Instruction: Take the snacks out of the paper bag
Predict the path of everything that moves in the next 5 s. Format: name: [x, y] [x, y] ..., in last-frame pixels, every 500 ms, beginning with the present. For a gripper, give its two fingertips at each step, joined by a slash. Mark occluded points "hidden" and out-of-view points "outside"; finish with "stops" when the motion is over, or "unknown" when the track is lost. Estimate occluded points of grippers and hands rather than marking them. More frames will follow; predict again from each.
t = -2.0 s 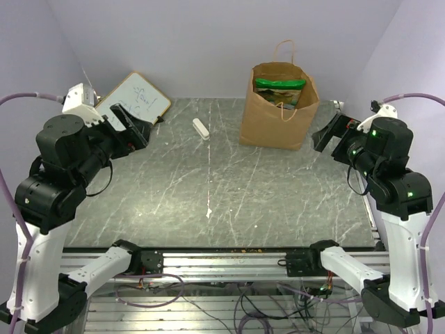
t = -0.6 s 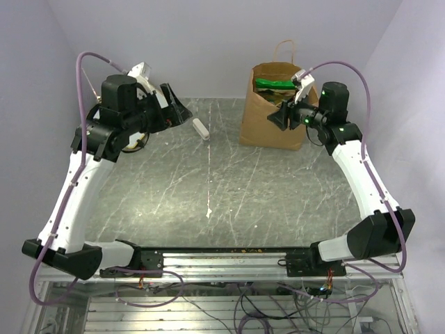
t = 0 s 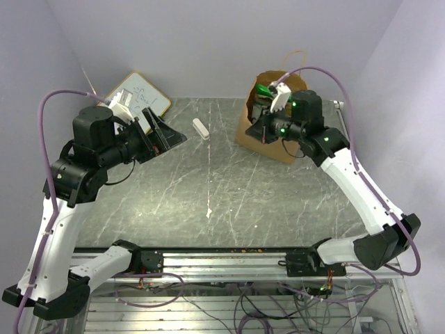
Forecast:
brown paper bag: [273, 117] [250, 145] [250, 144] [250, 144] [250, 144] [250, 144] [250, 144] [251, 144] [251, 144] [227, 147] [191, 152]
green Chuba cassava chips bag: [271, 103] [259, 135] [259, 134] [259, 133] [259, 133] [259, 133] [259, 133] [259, 133] [259, 133] [239, 134] [205, 143]
blue and white snack packet: hidden [238, 158] [244, 150] [244, 150] [244, 150] [244, 150] [244, 150] [244, 150] [244, 150] [217, 151] [181, 155]
robot's left gripper: [167, 147]/[185, 137] [165, 156]/[180, 144] [171, 156]/[184, 141] [195, 149]/[206, 134] [206, 153]/[217, 140] [216, 148]/[223, 141] [222, 149]/[230, 143] [217, 150]/[228, 142] [225, 147]/[228, 145] [206, 127]/[206, 127] [149, 103]/[149, 103]
robot's right gripper: [246, 132]/[247, 131] [190, 153]/[191, 153] [209, 134]/[233, 124] [266, 100]/[295, 97] [273, 92]/[290, 95] [269, 91]/[278, 94] [264, 89]/[268, 91] [263, 91]/[265, 92] [262, 90]/[263, 91] [253, 91]/[253, 91] [196, 114]/[197, 114]

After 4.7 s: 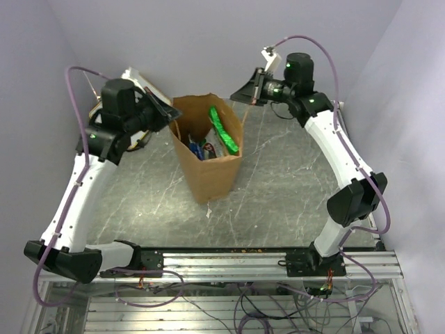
brown paper bag: [207, 145] [176, 158] [161, 166] [165, 166] [169, 166] [172, 167] stops
green Chuba cassava chips bag: [221, 135] [190, 151] [177, 164] [186, 166] [191, 166] [195, 167] [196, 168] [197, 171] [193, 157] [188, 139] [183, 120]
blue and white snack packet: [197, 150] [166, 160] [151, 166] [159, 166] [167, 166] [171, 166] [171, 167] [174, 167] [174, 169] [174, 171] [175, 173]
robot's left gripper: [181, 112]/[181, 112] [139, 112]/[139, 112] [157, 118]/[157, 118] [169, 121]/[169, 121] [176, 116]/[176, 116] [176, 119]/[176, 119] [177, 120]/[177, 120] [178, 120]/[178, 120] [170, 118]/[170, 118] [157, 124]/[157, 124] [153, 124]/[153, 124]
robot's right gripper: [231, 97]/[231, 97] [185, 132]/[186, 132] [194, 147]/[194, 147] [228, 156]/[247, 155] [210, 148]/[226, 146] [197, 166]/[210, 165] [194, 165]/[205, 165] [190, 169]/[197, 170] [181, 160]/[182, 160] [172, 140]/[173, 140] [174, 102]/[175, 102]

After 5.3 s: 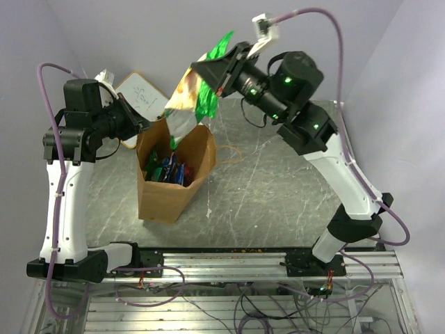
brown paper bag: [172, 169] [172, 168] [170, 168] [170, 168] [171, 168] [172, 168] [172, 168] [173, 168] [173, 168] [174, 168] [163, 164]
green Chuba cassava chips bag: [194, 94] [273, 78] [279, 140] [272, 151] [266, 158] [260, 165] [263, 171] stops
robot's right gripper: [193, 63]/[194, 63] [277, 46]/[278, 46] [285, 115]/[286, 115] [247, 123]/[248, 123] [271, 153]/[272, 154] [281, 153]/[299, 164] [268, 133]/[287, 142] [227, 123]/[239, 132] [216, 139]/[233, 142] [220, 135]/[240, 133] [213, 148]/[220, 146]

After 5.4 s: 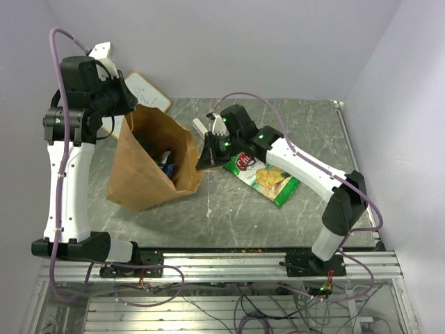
brown paper bag: [152, 161] [156, 168] [160, 172] [160, 172] [160, 172] [161, 172] [161, 171] [161, 171] [165, 176] stops
blue and white snack packet: [165, 161] [168, 174] [171, 175] [172, 176] [171, 177] [170, 177] [169, 178] [167, 178] [166, 181] [179, 175] [202, 173]
robot's left gripper: [138, 99]/[138, 99] [160, 132]/[160, 132] [167, 138]/[167, 138] [170, 139]/[170, 139] [171, 140]/[171, 140] [171, 142]/[171, 142] [171, 143]/[171, 143] [168, 140]/[168, 140] [165, 140]/[165, 140] stops
robot's right gripper: [196, 168]/[197, 168] [184, 199]/[186, 199] [202, 190]/[215, 185] [190, 186]/[194, 170] [183, 186]/[177, 172] [184, 179]/[177, 168] [176, 176]/[172, 169] [170, 172]/[170, 171] [166, 159]/[166, 158] [176, 147]/[176, 146] [209, 142]/[209, 141]

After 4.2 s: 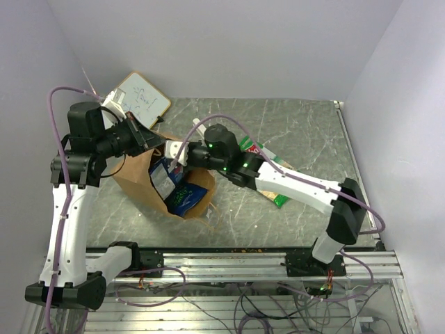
blue and white snack packet: [166, 177] [189, 174] [200, 175] [191, 180] [184, 183] [174, 180] [175, 171] [181, 188] stops
robot's left gripper: [165, 139]/[165, 139] [165, 138]/[165, 138] [163, 138]/[163, 138] [162, 131]/[162, 131] [163, 130]/[163, 130] stops
robot's right gripper: [169, 152]/[169, 151] [185, 148]/[185, 147] [218, 139]/[219, 138] [188, 154]/[188, 152] [176, 164]/[176, 162] [169, 151]/[169, 150] [173, 152]/[174, 151] [202, 188]/[201, 169] [197, 203]/[191, 186] [187, 203]/[183, 192] [182, 187]/[181, 186]

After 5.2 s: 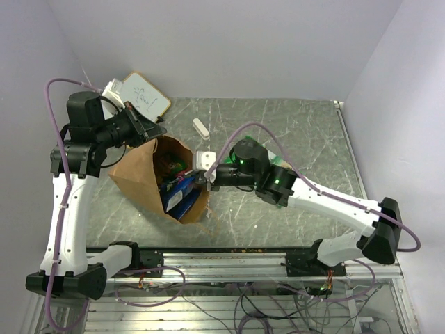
brown paper bag: [162, 179] [163, 182] [162, 184] [160, 188] stops
blue and white snack packet: [179, 192] [197, 171] [206, 139] [226, 111] [236, 127] [246, 143] [250, 159] [256, 163] [262, 163] [264, 167] [265, 168]
robot's left gripper: [166, 130]/[166, 130] [167, 137]/[167, 137] [162, 141]/[162, 141] [160, 143]/[160, 143] [165, 137]/[165, 137] [166, 135]/[166, 135] [167, 135]/[167, 135] [168, 135]/[168, 135] stops
robot's right gripper: [182, 180]/[182, 178] [204, 171]/[204, 170] [214, 139]/[215, 138] [237, 110]/[238, 109] [252, 141]/[253, 141] [248, 144]/[249, 145] [254, 156]/[255, 157] [270, 165]/[271, 166] [274, 167]/[275, 167] [280, 170]/[291, 181] [266, 149]/[281, 154]

